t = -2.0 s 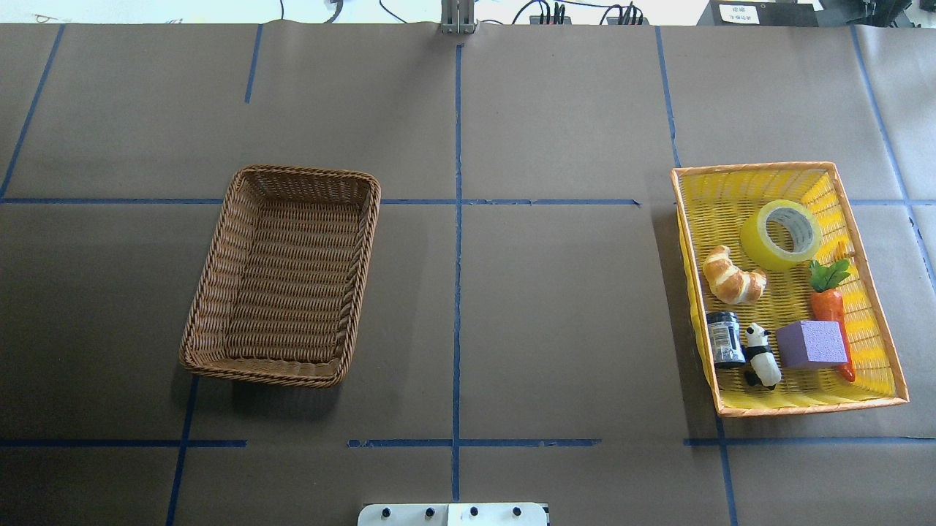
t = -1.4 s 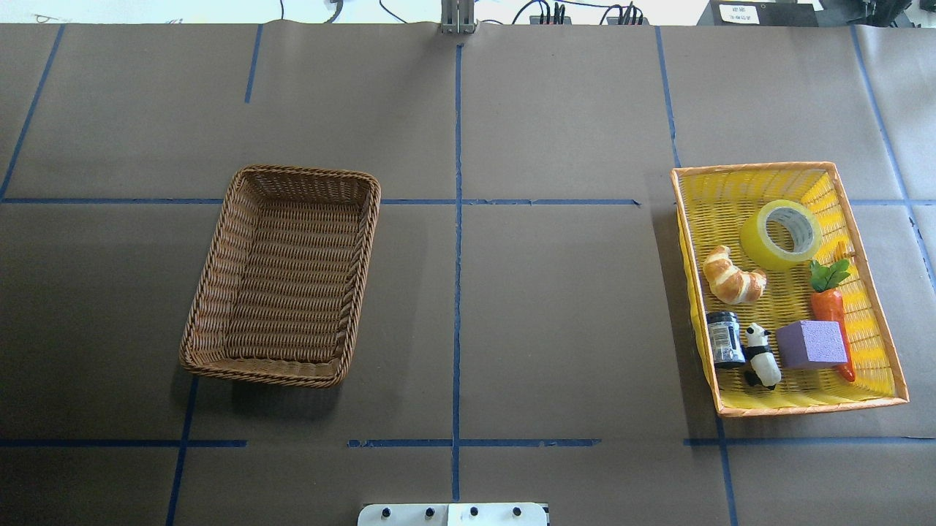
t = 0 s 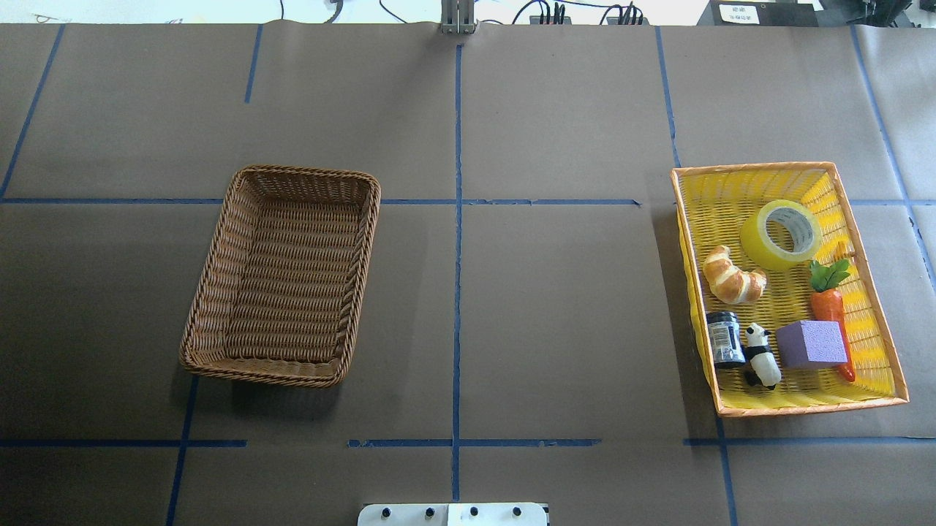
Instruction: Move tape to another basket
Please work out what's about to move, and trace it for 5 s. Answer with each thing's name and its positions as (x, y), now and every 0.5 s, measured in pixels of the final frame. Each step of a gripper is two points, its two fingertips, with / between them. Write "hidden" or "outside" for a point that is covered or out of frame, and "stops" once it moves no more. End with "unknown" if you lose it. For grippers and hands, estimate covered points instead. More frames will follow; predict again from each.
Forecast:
yellow tape roll: (781, 235) (781, 235) (781, 235) (781, 235) (781, 235) (781, 235) (776, 229) (734, 231) (681, 235) (627, 240) (586, 249)
robot's left gripper: outside outside outside outside outside outside outside outside outside (54, 172)/(82, 150) (176, 171)/(201, 139)
robot's right gripper: outside outside (861, 224)/(910, 207) (816, 229)/(856, 207) (804, 230)/(841, 208) (797, 227)/(828, 208) (803, 219)/(811, 214) (786, 190)/(794, 186) (718, 194)/(727, 194) (642, 233)/(650, 234) (601, 264)/(607, 267)

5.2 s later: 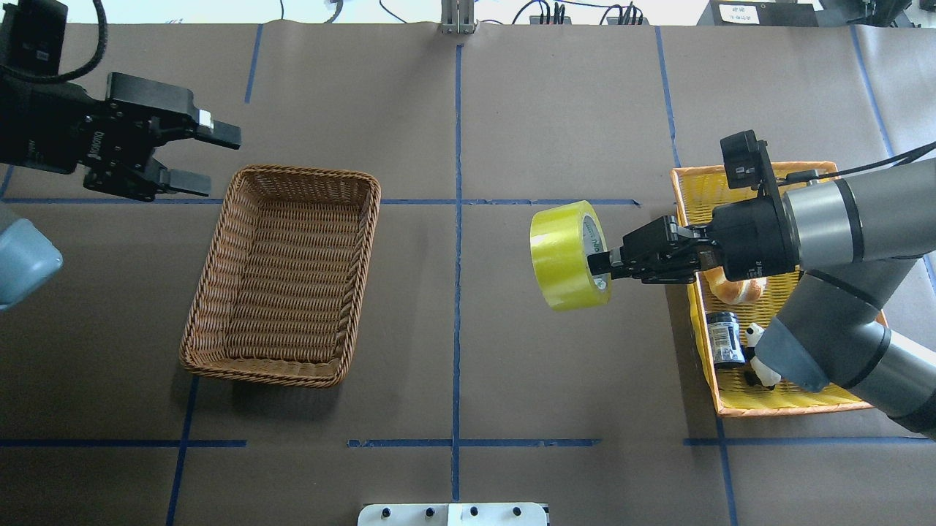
yellow tape roll: (570, 256) (535, 298) (521, 311) (504, 300) (489, 292) (475, 296) (468, 311) (461, 321) (453, 329) (446, 333) (441, 329)
robot's left gripper: (240, 184)/(259, 143) (328, 203)/(326, 141) (363, 229)/(349, 157) (396, 255)/(369, 186) (405, 262)/(377, 206) (423, 286)/(398, 234) (432, 292)/(407, 239) (436, 294)/(411, 240) (442, 293)/(421, 245) (444, 283)/(441, 274) (437, 280)/(437, 279)
robot's right gripper: (578, 273)/(584, 277) (533, 316)/(536, 321) (515, 327)/(517, 332) (495, 321)/(497, 327) (484, 317)/(486, 324) (471, 321)/(473, 329) (466, 335)/(468, 343) (462, 341)/(465, 349) (458, 349)/(460, 356) (456, 339)/(465, 357) (493, 312)/(508, 349)

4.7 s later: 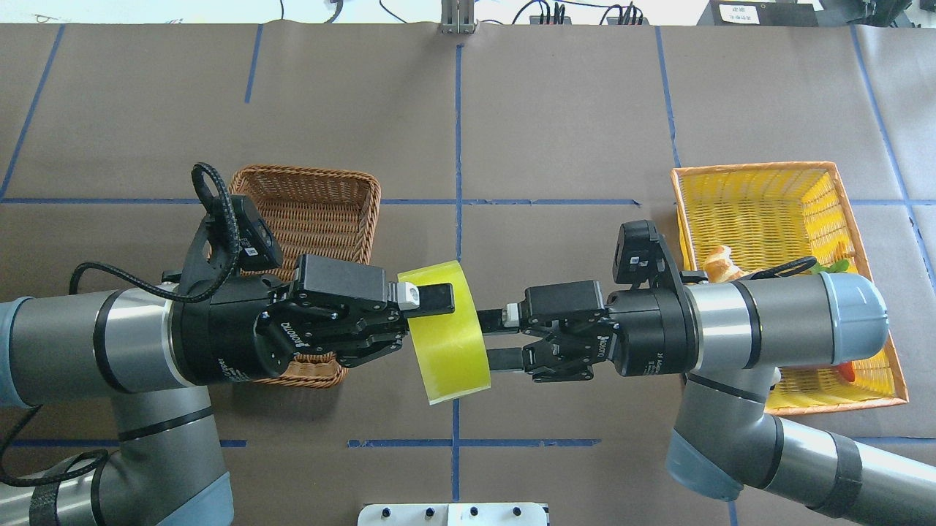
yellow tape roll: (445, 332) (439, 328) (416, 283) (345, 282) (305, 285) (281, 285) stops
robot's left gripper: (441, 280)/(440, 280) (435, 277)/(435, 277) (426, 243)/(426, 243) (388, 249)/(389, 248) (358, 258)/(359, 258) (337, 269)/(337, 268) (334, 270)/(334, 270) (334, 272)/(335, 272) (321, 271)/(343, 264) (241, 216)/(291, 203) (56, 183)/(104, 188)
robot's right gripper: (463, 331)/(475, 358) (514, 299)/(528, 335) (599, 235)/(617, 267) (675, 213)/(704, 233) (744, 186)/(779, 203) (779, 199)/(817, 211) (783, 209)/(822, 219) (778, 213)/(817, 223) (777, 214)/(817, 224) (801, 219)/(843, 223) (909, 242)/outside

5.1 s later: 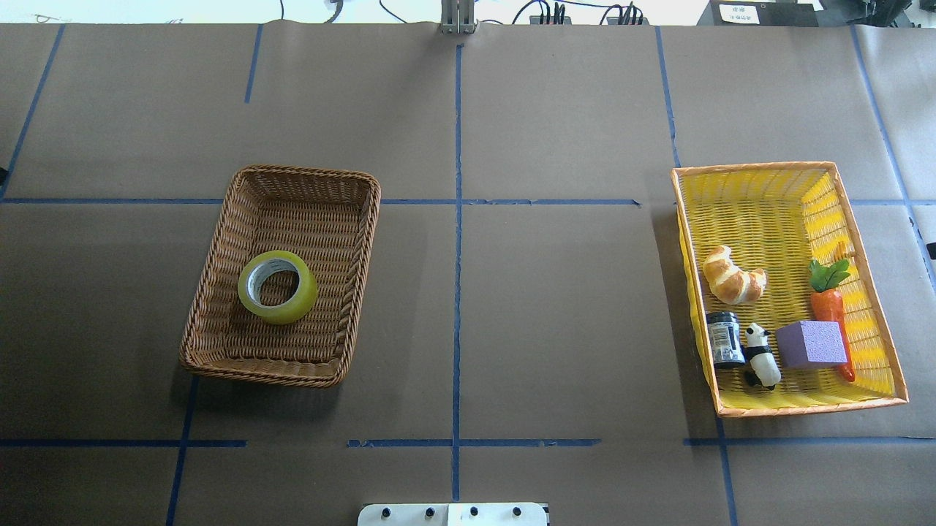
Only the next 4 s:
robot's left gripper: (19, 182)/(66, 189) outside outside outside outside outside outside stops
robot's right gripper: (934, 248)/outside outside outside outside outside outside outside outside outside

